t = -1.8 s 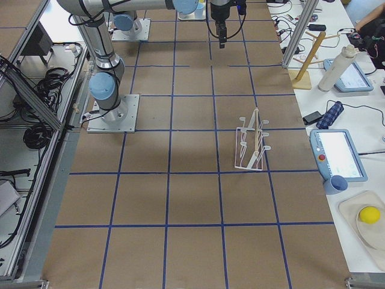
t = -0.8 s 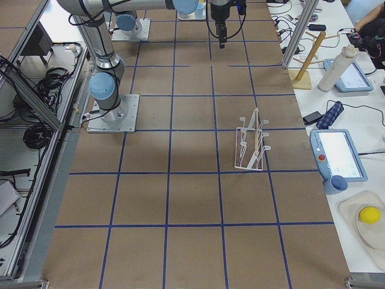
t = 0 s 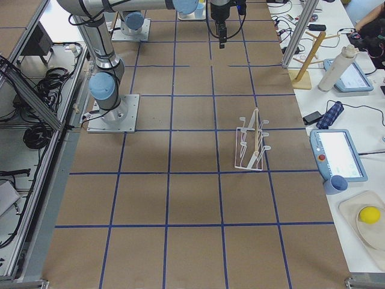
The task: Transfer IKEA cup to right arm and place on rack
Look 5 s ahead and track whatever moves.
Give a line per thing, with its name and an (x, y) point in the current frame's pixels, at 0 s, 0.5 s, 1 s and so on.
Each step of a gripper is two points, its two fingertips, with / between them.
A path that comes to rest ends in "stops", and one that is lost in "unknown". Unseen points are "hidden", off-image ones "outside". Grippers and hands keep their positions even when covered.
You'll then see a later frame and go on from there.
light blue cup: (199, 11) (199, 11) (199, 11) (199, 10) (200, 9) (201, 7) (203, 6) (205, 7) (207, 9) (206, 11) hidden
robot's left gripper: outside outside outside/(201, 2) (205, 2)/(201, 6) (204, 4)/(201, 8) (204, 6)/(204, 6) outside outside (208, 4)/(208, 4) (207, 8)/(207, 8) (203, 9)/(203, 9)
robot's right gripper: (219, 35)/(222, 48) (219, 35)/(222, 48) (219, 35)/(222, 48) (219, 35)/(222, 48) (219, 35)/(222, 48) (219, 35)/(222, 48) (219, 35)/(222, 48) (220, 35)/(222, 48) (220, 35)/(222, 48) (222, 39)/(224, 53) (224, 49)/(221, 67)

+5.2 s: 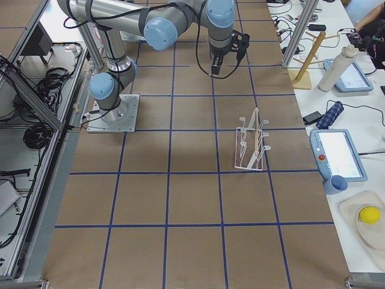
robot's right gripper: (223, 52)/(218, 71) (217, 43)/(205, 62) (211, 29)/(195, 44) (208, 18)/(190, 29) (206, 11)/(188, 20) (207, 7)/(188, 14) (205, 6)/(187, 13) (205, 9)/(188, 16) (207, 11)/(189, 18) (215, 10)/(197, 15) (214, 10)/(195, 13)

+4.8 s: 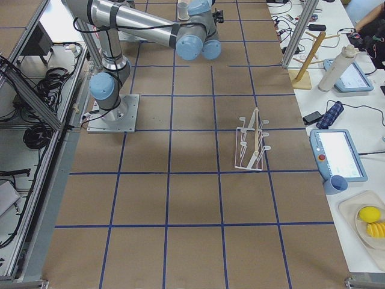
robot's left gripper: (201, 10)/(201, 10) (201, 10)/(201, 10) (201, 10)/(201, 10) (201, 10)/(201, 10) (201, 10)/(201, 10) (201, 10)/(201, 10) (201, 11)/(202, 9) (198, 13)/(204, 4) (206, 17)/(213, 9) (212, 13)/(218, 12) outside/(206, 5)
robot's right gripper: (215, 10)/(196, 14) (212, 10)/(194, 12) (211, 11)/(192, 13) (210, 10)/(192, 12) (208, 9)/(194, 11) (208, 8)/(194, 10) (208, 7)/(195, 10) (209, 15)/(196, 20) (211, 28)/(200, 36) (218, 57)/(210, 67) (234, 85)/(231, 95)

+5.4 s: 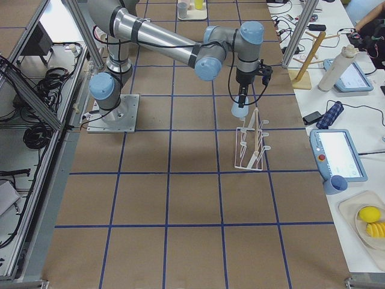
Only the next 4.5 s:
light blue cup: (240, 107) (240, 114) (239, 121) (238, 125) stops
robot's right gripper: (243, 97)/(241, 107) (246, 103)/(245, 113) (247, 106)/(246, 117) (244, 97)/(243, 111) (227, 57)/(225, 70) (214, 38)/(213, 50) (214, 36)/(213, 49) (215, 34)/(214, 46) stops

